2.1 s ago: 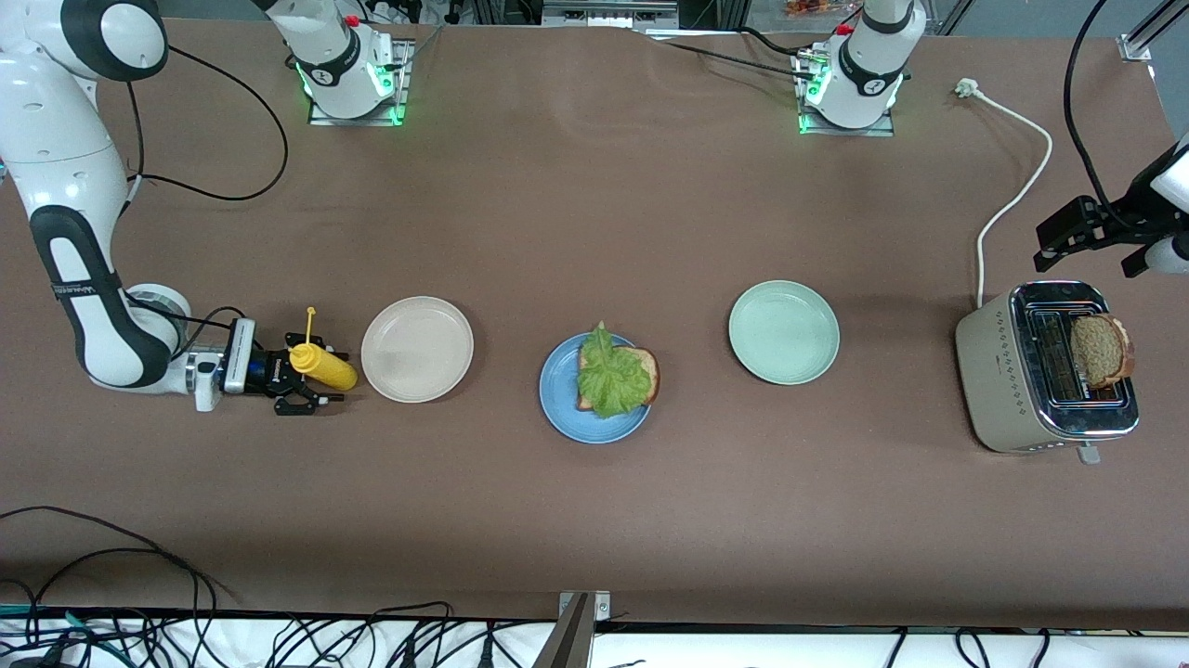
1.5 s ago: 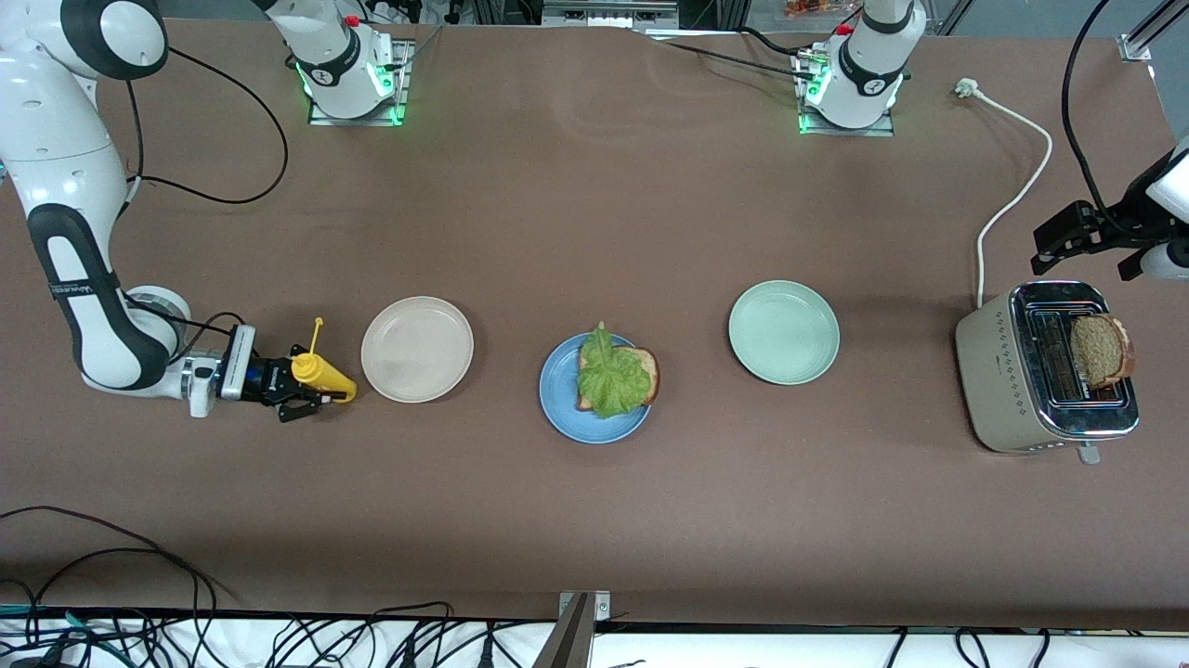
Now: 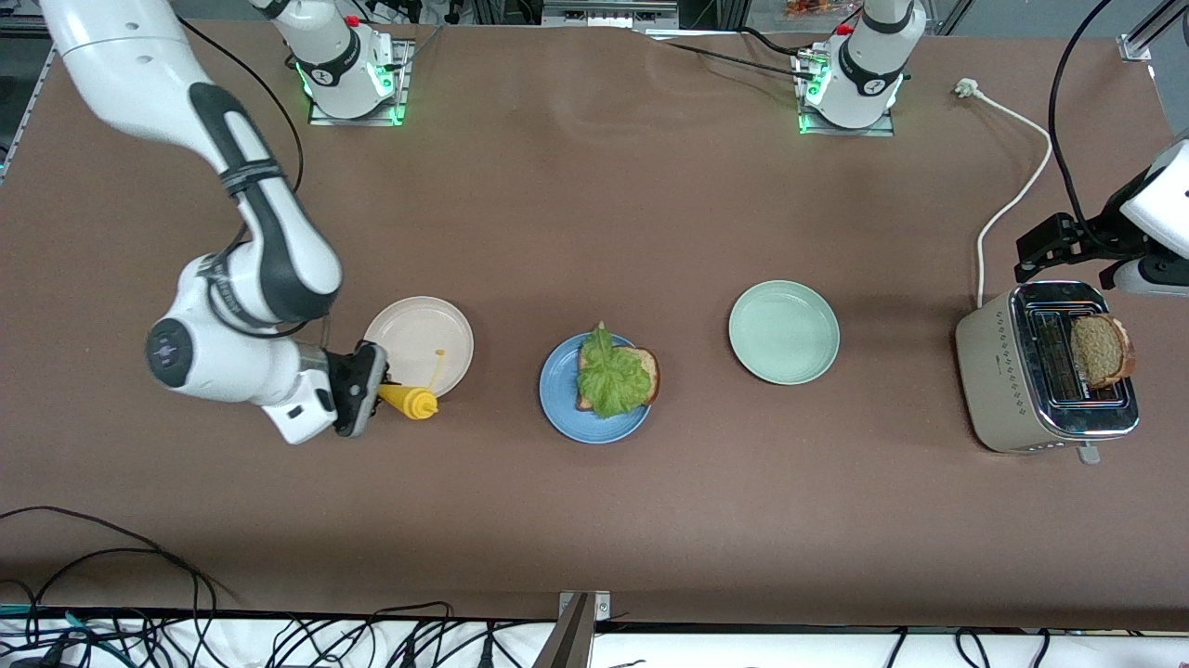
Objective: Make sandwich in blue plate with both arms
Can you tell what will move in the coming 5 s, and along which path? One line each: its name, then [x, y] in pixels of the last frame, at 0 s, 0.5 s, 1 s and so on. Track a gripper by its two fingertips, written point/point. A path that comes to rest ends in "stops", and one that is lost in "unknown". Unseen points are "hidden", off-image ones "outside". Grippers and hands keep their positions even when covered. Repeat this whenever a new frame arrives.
yellow mustard bottle: [407, 399] [462, 384] [488, 362] [505, 347] [522, 352] [528, 354] [515, 364] [490, 377] [459, 392] [428, 406] [370, 393]
robot's right gripper: [391, 398]/[394, 387] [428, 382]/[431, 371] [450, 361]/[453, 351] [472, 349]/[475, 339] [491, 353]/[494, 344] [496, 356]/[499, 347] [489, 360]/[491, 352] [461, 378]/[464, 369] [413, 402]/[416, 392] [390, 408]/[393, 397] [355, 400]/[356, 388]

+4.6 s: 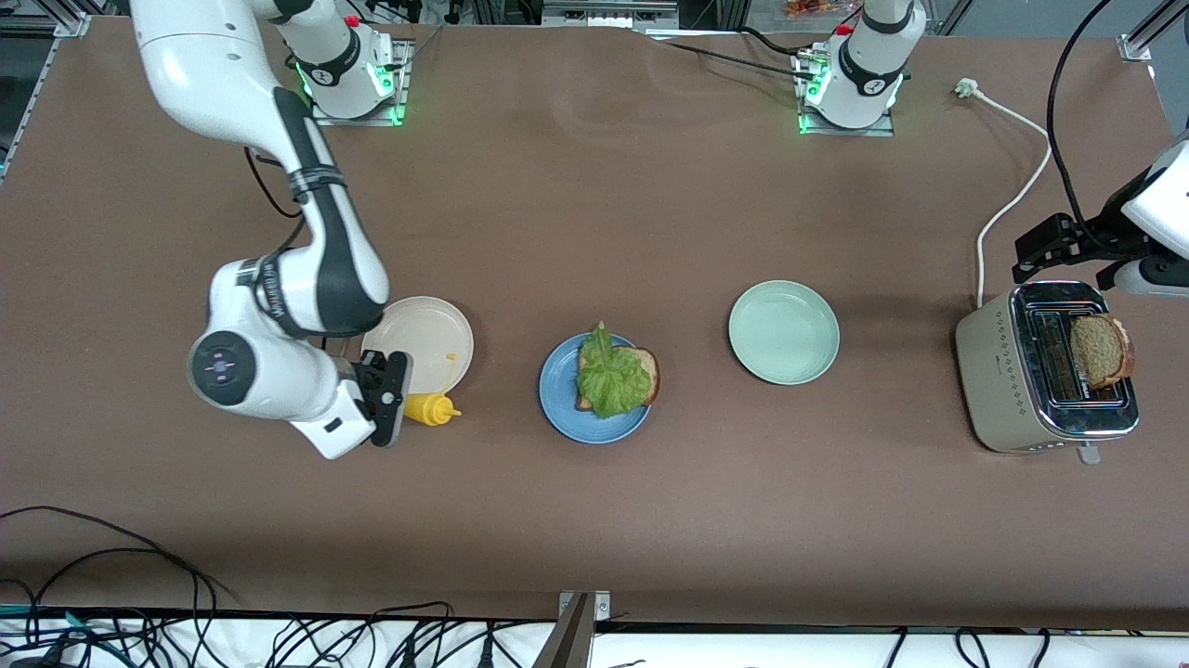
yellow mustard bottle: [424, 408] [361, 390] [304, 363] [294, 354] [299, 353] [316, 356] stops
robot's left gripper: [1018, 276]/[1096, 282] [1016, 278]/[1094, 284] [1012, 281]/[1088, 288] [1058, 311]/[1132, 310] [1095, 338]/[1169, 336] [1106, 350]/[1173, 350] [1096, 358]/[1159, 357] [1084, 360]/[1144, 358] [1081, 357]/[1141, 355] [1080, 341]/[1127, 341] [1095, 343]/[1104, 343]
robot's right gripper: [388, 408]/[390, 397] [349, 397]/[350, 386] [310, 375]/[309, 363] [299, 362]/[297, 351] [330, 363]/[328, 354] [339, 368]/[338, 359] [342, 372]/[340, 358] [332, 391]/[327, 347] [302, 398]/[297, 352] [241, 402]/[237, 351] [192, 396]/[201, 339]

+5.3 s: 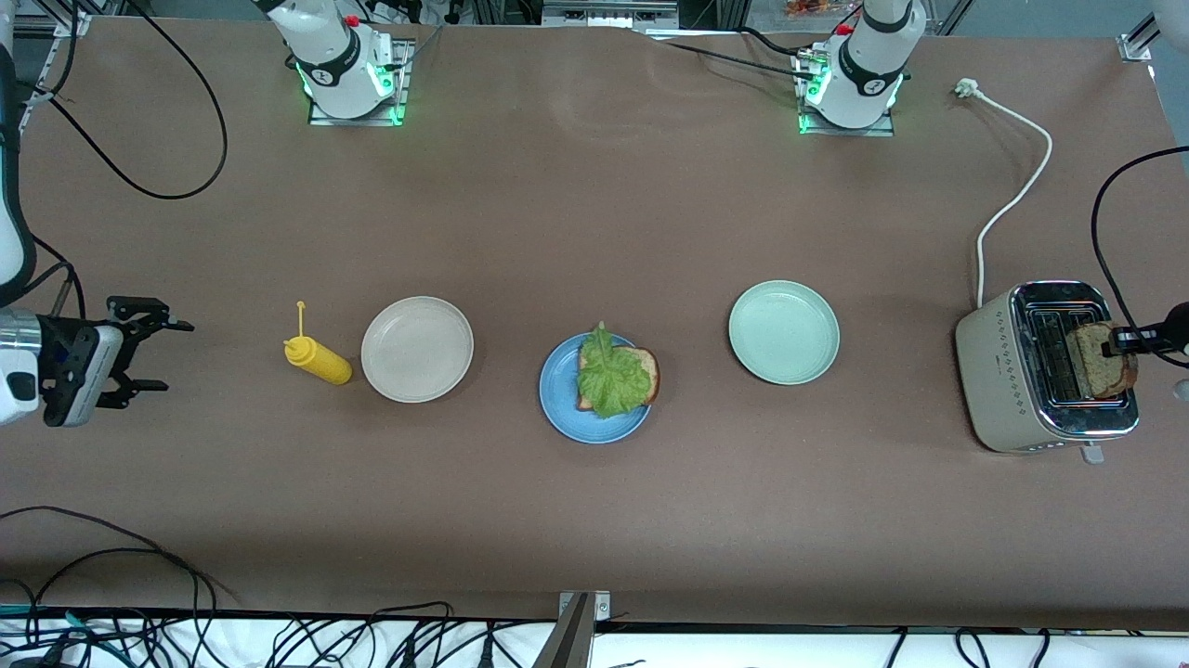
toasted bread slice: [1100, 360] [1117, 367] [1120, 371] [1033, 362] [904, 349] [789, 341] [717, 344] [645, 348] [607, 354] [600, 361] [604, 366]
robot's left gripper: [1106, 350]/[1116, 350] [1130, 361]/[1137, 361] [1147, 351]/[1155, 351] [1058, 339]/[1065, 340] [917, 330]/[924, 332] [793, 327]/[798, 328] [709, 321]/[715, 322] [645, 332]/[650, 332] [612, 344]/[617, 344] [610, 346]/[615, 347] [617, 354]/[635, 359]
robot's right gripper: [165, 383]/[189, 329] [145, 357]/[191, 317] [158, 317]/[219, 301] [180, 280]/[247, 271] [173, 277]/[241, 268] [160, 282]/[228, 271] [136, 285]/[206, 275] [135, 281]/[204, 272] [129, 282]/[200, 273] [121, 287]/[192, 277] [121, 303]/[193, 292]

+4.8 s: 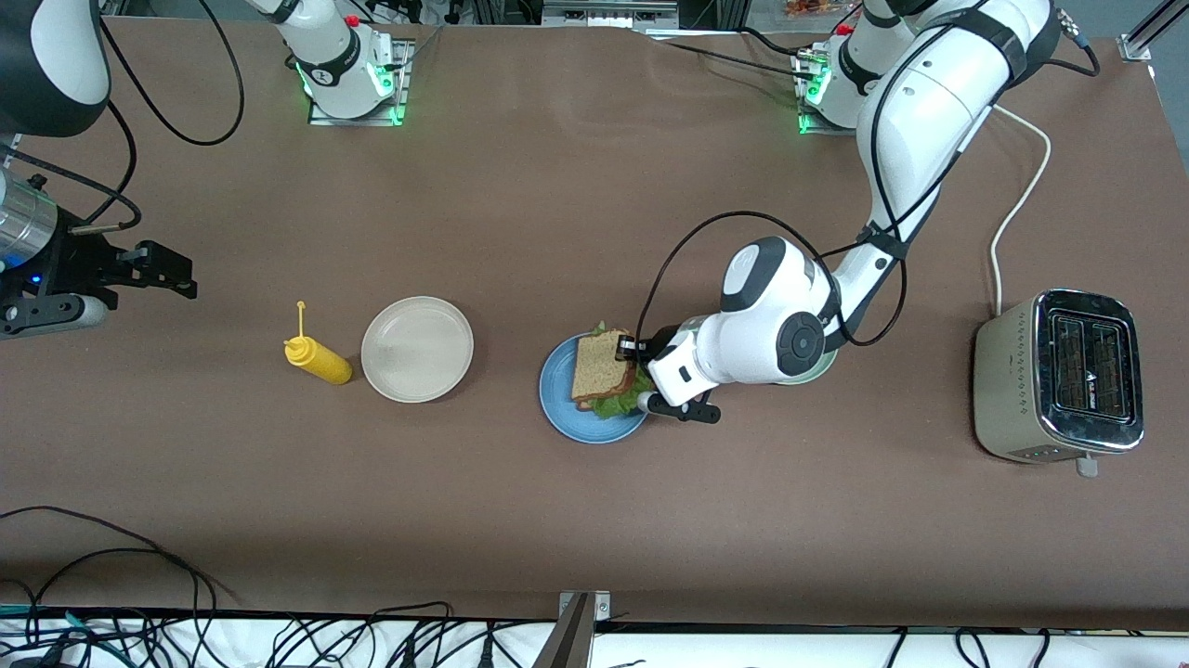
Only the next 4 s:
robot's left gripper: [618, 353]/[626, 355] [616, 358]/[656, 369] [633, 360]/[680, 374] [695, 356]/[749, 370] [785, 330]/[849, 341] [888, 303]/[961, 305] [935, 256]/[1011, 257] [974, 239]/[1049, 240] [993, 229]/[1070, 228]
robot's right gripper: [117, 302]/[189, 292] [111, 315]/[186, 304] [86, 315]/[162, 308] [72, 315]/[148, 309] stops

